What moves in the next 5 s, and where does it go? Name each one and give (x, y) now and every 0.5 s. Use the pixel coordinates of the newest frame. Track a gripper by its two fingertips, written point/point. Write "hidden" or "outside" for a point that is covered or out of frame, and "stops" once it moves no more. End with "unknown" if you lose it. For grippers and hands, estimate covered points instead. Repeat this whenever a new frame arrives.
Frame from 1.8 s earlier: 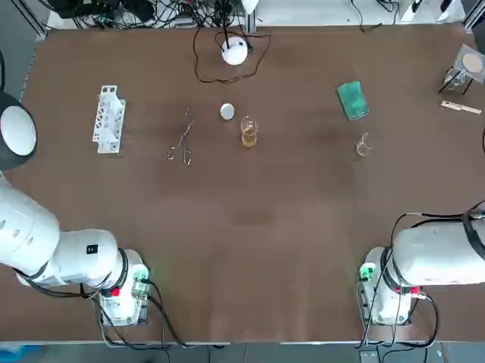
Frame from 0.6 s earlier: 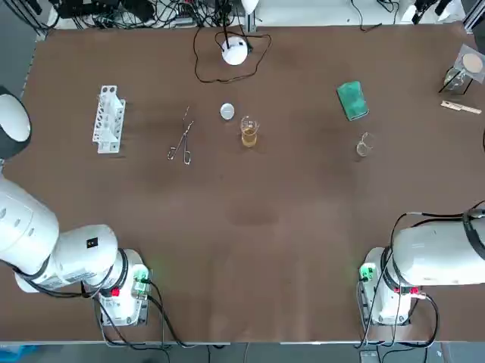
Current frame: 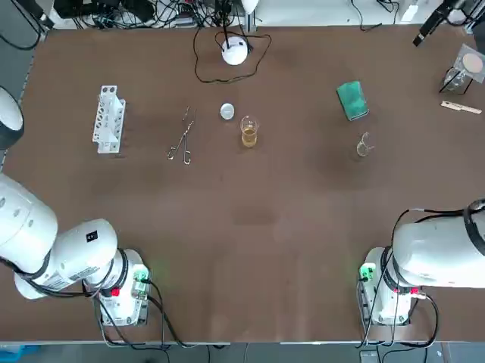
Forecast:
left gripper: (52, 25)/(45, 15) (47, 54)/(44, 36) (56, 73)/(60, 56) (70, 96)/(76, 77) (84, 104)/(89, 84) (96, 109)/(101, 90) (101, 110)/(105, 91) (105, 111)/(109, 94) (106, 109)/(109, 96) stops
right gripper: (415, 45)/(424, 34) (418, 81)/(421, 65) (414, 111)/(413, 92) (404, 135)/(401, 112) (392, 150)/(388, 126) (386, 157)/(381, 133) (381, 159)/(377, 135) (377, 159)/(373, 135) (373, 155)/(369, 131) (370, 155)/(366, 131) (367, 156)/(363, 132)

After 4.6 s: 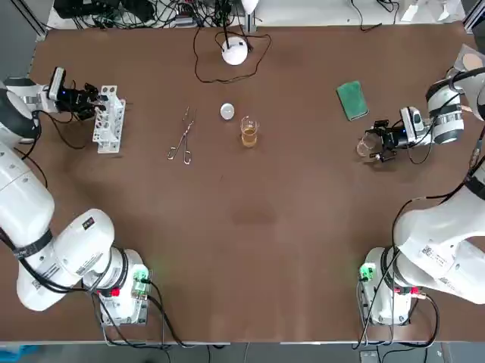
glass test tube: (102, 107) (102, 106) (102, 104) (101, 103) (99, 97) (96, 89) (95, 73) (133, 63) (164, 57) (195, 71) (221, 85)
small clear glass beaker: (365, 144) (365, 144) (365, 144) (365, 144) (365, 144) (365, 144) (365, 142) (365, 141) (364, 140) (357, 136) (346, 132)
left gripper: (105, 107)/(108, 98) (105, 105)/(107, 97) (104, 103)/(106, 96) (103, 100)/(105, 93) (100, 94)/(101, 87) (96, 85)/(97, 78) (95, 69)/(97, 62) (134, 58)/(136, 51) (168, 53)/(171, 46) (202, 68)/(204, 61) (233, 81)/(233, 74)
right gripper: (369, 156)/(365, 132) (367, 156)/(363, 132) (364, 157)/(360, 133) (362, 157)/(357, 134) (361, 157)/(357, 135) (359, 156)/(356, 137) (358, 154)/(355, 138) (360, 152)/(357, 137) (358, 150)/(356, 135) (351, 148)/(349, 133) (339, 144)/(338, 128)

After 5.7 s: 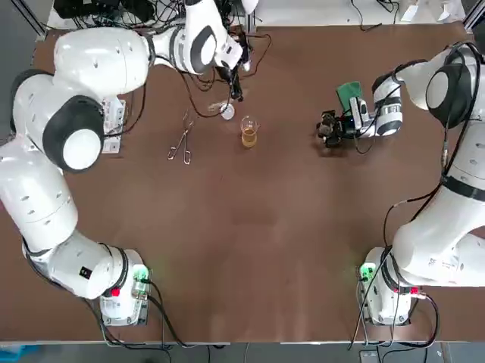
glass test tube: (227, 103) (229, 109) (229, 118) (227, 119) (226, 119) (227, 121) (228, 120) (228, 119) (227, 118) (226, 116) (226, 113)
small clear glass beaker: (326, 126) (319, 124) (313, 121) stops
left gripper: (240, 101)/(239, 94) (241, 110)/(240, 103) (239, 119)/(239, 113) stops
right gripper: (319, 138)/(318, 123) (312, 136)/(310, 121) (306, 133)/(305, 119) stops

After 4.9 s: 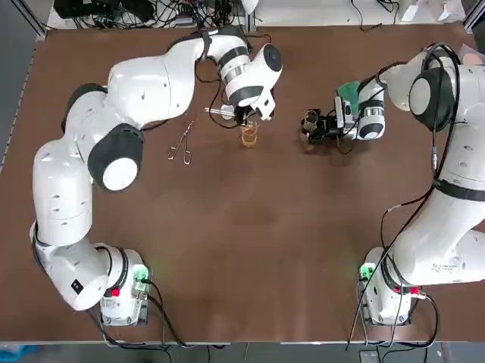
glass test tube: (226, 113) (227, 113) (216, 85) (184, 51) (140, 44) (119, 59) (107, 68) (101, 78) (98, 82) (97, 86) (95, 89)
small clear glass beaker: (311, 122) (308, 122) (303, 120) (297, 118) (284, 116) (271, 115) (260, 113) (252, 116) (249, 118) (247, 119) (245, 121)
left gripper: (240, 123)/(241, 116) (241, 120)/(241, 113) (228, 88)/(228, 80) (195, 52)/(195, 45) (152, 44)/(153, 37) (125, 57)/(127, 50) (109, 64)/(111, 57) (100, 73)/(102, 66) (97, 77)/(99, 70) (96, 81)/(98, 73) (95, 84)/(96, 76)
right gripper: (303, 133)/(302, 120) (301, 133)/(300, 120) (296, 132)/(296, 119) (289, 130)/(289, 117) (276, 127)/(277, 115) (263, 126)/(265, 114) (251, 124)/(254, 112) (243, 127)/(246, 115) (239, 128)/(243, 117) (236, 128)/(240, 118) (233, 129)/(238, 119)

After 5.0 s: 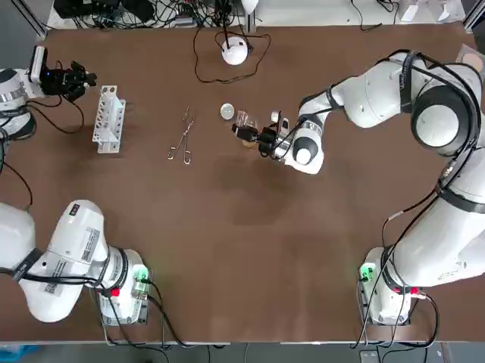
glass test tube: (95, 89) (96, 93) (97, 98) (99, 102) (100, 105) stops
left gripper: (95, 84)/(96, 76) (95, 89)/(97, 81) (96, 94)/(98, 86) (99, 98)/(101, 91) (102, 102)/(103, 95) (104, 104)/(105, 97) (105, 107)/(107, 93) (96, 102)/(100, 78) (85, 87)/(90, 62) (88, 68)/(93, 45) (99, 55)/(101, 35)
right gripper: (233, 129)/(238, 119) (232, 126)/(238, 118) (231, 124)/(238, 116) (232, 125)/(238, 116) (232, 126)/(238, 116) (232, 126)/(238, 115) (232, 126)/(238, 115) (233, 125)/(239, 113) (233, 123)/(239, 111) stops

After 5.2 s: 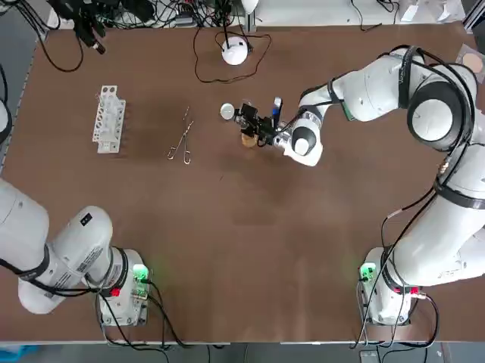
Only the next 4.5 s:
left gripper: (104, 51)/(105, 33) (107, 41)/(105, 24) (104, 29)/(102, 13) outside outside outside outside outside outside outside

